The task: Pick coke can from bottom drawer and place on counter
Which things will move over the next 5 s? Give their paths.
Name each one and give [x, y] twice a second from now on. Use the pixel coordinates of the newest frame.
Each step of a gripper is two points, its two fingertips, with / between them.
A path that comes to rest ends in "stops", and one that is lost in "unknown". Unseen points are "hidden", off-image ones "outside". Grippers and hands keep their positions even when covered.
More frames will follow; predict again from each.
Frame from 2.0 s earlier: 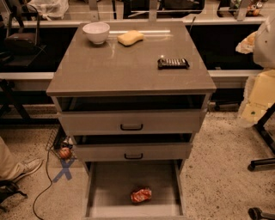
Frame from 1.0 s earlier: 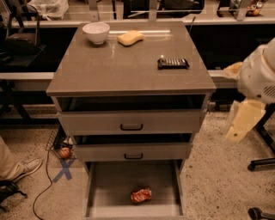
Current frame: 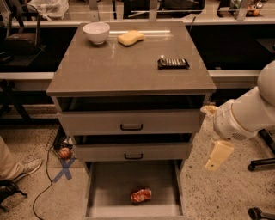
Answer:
robot gripper with yellow fingers: [201, 110]/[209, 168] [190, 130]/[198, 182] [187, 137]/[194, 186] [182, 142]/[190, 190] [173, 153]/[182, 197] [167, 162]/[176, 203] [166, 163]/[175, 204] [160, 166]/[170, 205] [155, 171]/[164, 209] [151, 173]/[159, 209] [145, 175]/[154, 209]

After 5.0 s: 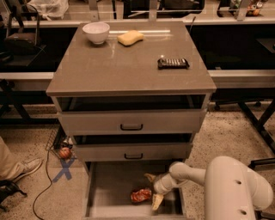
red coke can: [141, 195] [141, 195] [141, 196] [141, 197] [147, 196] [156, 196] [159, 196] [171, 183] [191, 169] [206, 157] [210, 153]
robot gripper with yellow fingers: [145, 175]/[154, 209] [142, 176]/[151, 210] [141, 181]/[148, 209] [141, 186]/[145, 206] [146, 187]/[150, 205] [154, 186]/[159, 205] [156, 186]/[162, 205] [169, 174]/[175, 194] [189, 158]/[194, 181] [204, 145]/[209, 170] [208, 141]/[213, 166]

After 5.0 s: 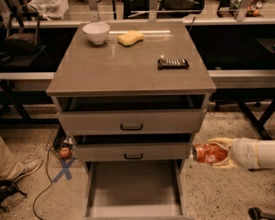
red coke can: [210, 153] [221, 136] [227, 125] [222, 101] [213, 74] [204, 67] [194, 61] [176, 53] [153, 46] [143, 48] [133, 49]
robot gripper with yellow fingers: [208, 141]/[213, 166] [220, 122]/[225, 149] [223, 111]/[229, 138] [217, 88]/[224, 115] [208, 60]/[216, 89] [199, 53]/[207, 82] [189, 47]/[199, 76] [172, 40]/[181, 68] [153, 32]/[159, 61] [140, 34]/[149, 61] [127, 36]/[138, 62]

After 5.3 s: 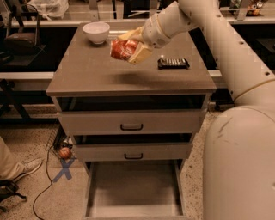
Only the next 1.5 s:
red coke can: [127, 50] [123, 51] [121, 53] [126, 58]
robot gripper with yellow fingers: [119, 37]/[131, 63] [118, 38]/[128, 63] [120, 40]/[125, 64] [122, 34]/[128, 69]

